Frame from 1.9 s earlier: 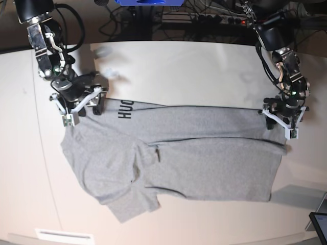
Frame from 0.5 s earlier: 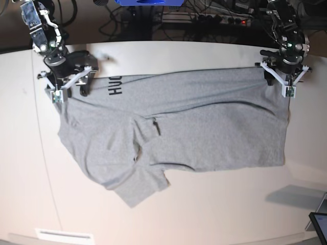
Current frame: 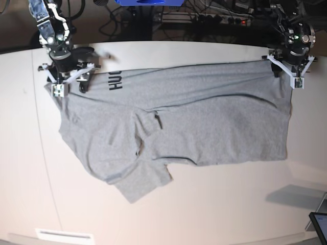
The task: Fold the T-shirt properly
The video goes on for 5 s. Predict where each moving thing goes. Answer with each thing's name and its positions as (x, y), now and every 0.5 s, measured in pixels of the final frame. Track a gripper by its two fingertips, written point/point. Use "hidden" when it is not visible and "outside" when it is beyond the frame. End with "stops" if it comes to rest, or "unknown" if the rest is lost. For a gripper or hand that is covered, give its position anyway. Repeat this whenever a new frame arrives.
grey T-shirt: (171, 121) (169, 116) (169, 115) (168, 114) (168, 114) (168, 114) (168, 114) (168, 114) (168, 114) (168, 114) (171, 114)
robot's left gripper: (290, 69)/(276, 69) (297, 67)/(282, 67) (310, 81)/(295, 82) (307, 87)/(292, 87) (308, 86)/(292, 86) (259, 87)/(259, 87) (209, 89)/(209, 89) (205, 95)/(205, 95) (208, 96)/(208, 96) (206, 88)/(206, 88) (212, 94)/(212, 94)
robot's right gripper: (84, 86)/(70, 85) (84, 81)/(70, 79) (87, 77)/(73, 74) (87, 77)/(73, 74) (80, 86)/(66, 83) (100, 103)/(100, 103) (101, 101)/(100, 101) (102, 97)/(101, 97) (102, 97)/(101, 97) (102, 97)/(102, 97) (102, 94)/(102, 94)

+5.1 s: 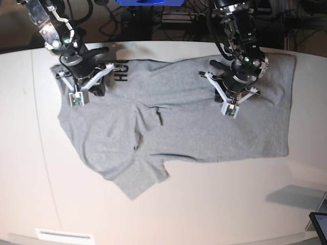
robot's left gripper: (216, 96)/(216, 96) (222, 112)/(222, 112) (250, 108)/(250, 108) (263, 82)/(254, 81) (265, 79)/(257, 77) (266, 78)/(257, 75) (266, 77)/(257, 73) (265, 80)/(257, 77) (269, 86)/(260, 83) (270, 79)/(261, 75) (292, 76)/(283, 74)
robot's right gripper: (102, 95)/(102, 95) (102, 95)/(102, 95) (103, 94)/(102, 94) (107, 95)/(97, 96) (104, 89)/(93, 90) (104, 93)/(93, 93) (101, 89)/(91, 88) (98, 83)/(88, 82) (100, 82)/(90, 80) (100, 83)/(90, 81) (105, 87)/(95, 85)

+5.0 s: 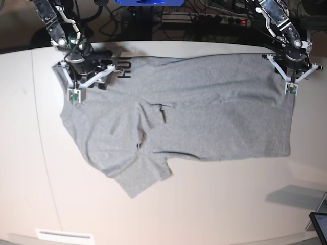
robot's left gripper: (292, 76)/(283, 74) (312, 93)/(303, 93) (316, 102)/(307, 102) (312, 103)/(304, 102) (312, 102)/(303, 101) (312, 103)/(303, 102) (307, 103)/(299, 102) (301, 133)/(293, 133) (290, 154)/(282, 155) (301, 144)/(287, 149) (290, 146)/(276, 151)
robot's right gripper: (105, 87)/(95, 85) (97, 128)/(86, 126) (87, 165)/(77, 164) (83, 165)/(71, 160) (82, 157)/(71, 152) (93, 158)/(82, 153) (91, 151)/(91, 151) (90, 151)/(90, 151) (89, 151)/(89, 150) (86, 151)/(86, 150) (86, 151)/(86, 150)

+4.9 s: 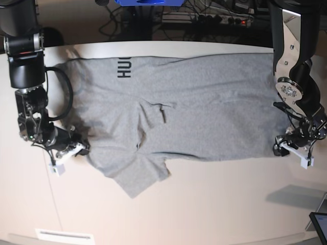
grey T-shirt: (173, 112) (173, 112) (173, 112) (174, 112) (178, 115) (177, 110) (177, 106) (176, 104) (176, 101) (176, 97) (176, 96)
robot's left gripper: (289, 147)/(275, 151) (288, 147)/(274, 152) (273, 151)/(272, 151) (282, 147)/(282, 147) (292, 145)/(291, 145) (294, 130)/(293, 130) (303, 122)/(302, 122) (304, 117)/(302, 117) (303, 112)/(302, 112) (301, 99)/(300, 98) (296, 94)/(295, 94)
robot's right gripper: (86, 151)/(86, 151) (85, 150)/(85, 150) (85, 151)/(84, 150) (84, 154)/(83, 153) (86, 162)/(85, 162) (87, 156)/(86, 156) (88, 150)/(87, 150) (86, 143)/(85, 143) (79, 146)/(78, 146) (82, 131)/(82, 130) (82, 127)/(81, 127)

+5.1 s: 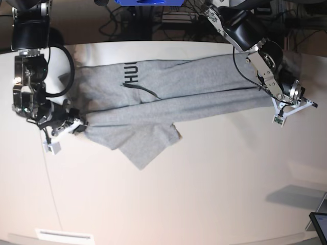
robot's left gripper: (294, 95)/(293, 95) (308, 104)/(298, 100) (312, 108)/(302, 104) (325, 113)/(315, 111) outside/(322, 93) outside/(324, 87) outside/(324, 87) outside/(321, 85) outside/(320, 86) outside/(317, 89) (322, 98)/(312, 95)
robot's right gripper: (83, 128)/(80, 127) (82, 132)/(76, 130) (78, 136)/(72, 134) (87, 160)/(79, 157) (130, 153)/(120, 154) (141, 165)/(123, 167) (141, 161)/(123, 163) (145, 159)/(135, 160) (141, 157)/(140, 157) (138, 159)/(137, 159) (123, 138)/(123, 138)

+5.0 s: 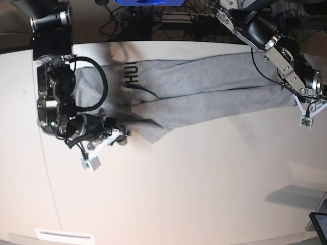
robot's left gripper: (322, 98)/(312, 95) (317, 96)/(307, 93) (317, 96)/(307, 93) (313, 94)/(303, 91) (312, 94)/(302, 91) (311, 97)/(301, 94) (311, 110)/(300, 109) (314, 89)/(300, 91) outside/(317, 92) (324, 84)/(309, 85) (309, 83)/(298, 85)
robot's right gripper: (123, 138)/(123, 138) (127, 121)/(126, 121) (119, 106)/(119, 106) (113, 95)/(112, 95) (97, 95)/(96, 95) (106, 93)/(102, 93) (105, 94)/(97, 93) (96, 94)/(88, 92) (95, 95)/(87, 92) (83, 93)/(75, 90) (96, 99)/(87, 99)

